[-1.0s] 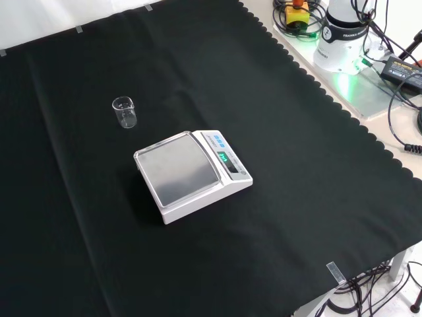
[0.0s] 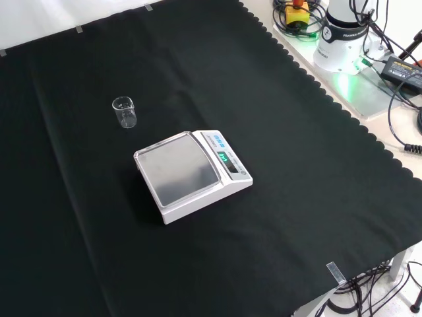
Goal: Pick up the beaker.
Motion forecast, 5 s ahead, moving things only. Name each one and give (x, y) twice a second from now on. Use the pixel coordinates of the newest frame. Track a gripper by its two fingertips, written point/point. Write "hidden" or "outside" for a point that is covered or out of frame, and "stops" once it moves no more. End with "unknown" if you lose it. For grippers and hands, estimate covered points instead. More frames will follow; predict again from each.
robot gripper: outside outside (103, 7)/(165, 23) (95, 26)/(158, 39) (86, 51)/(148, 62) (82, 82)/(140, 88) (86, 93)/(139, 97) (88, 98)/(138, 103) (91, 104)/(138, 109) (94, 110)/(138, 116) (98, 113)/(137, 119)

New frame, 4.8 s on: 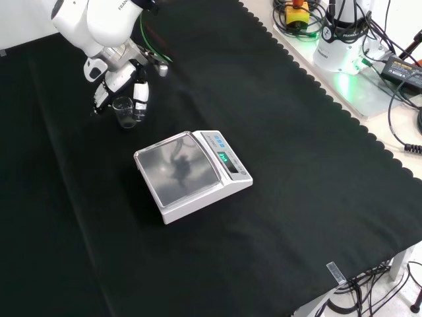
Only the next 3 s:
clear glass beaker: (125, 112) (124, 113) (123, 114) (125, 114) (128, 113) (127, 107) (125, 100)
robot gripper: (96, 114)/(138, 120) (103, 112)/(135, 117) (110, 111)/(133, 115) (115, 114)/(134, 116) (119, 116)/(138, 117) (117, 109)/(136, 111) (114, 102)/(134, 104)

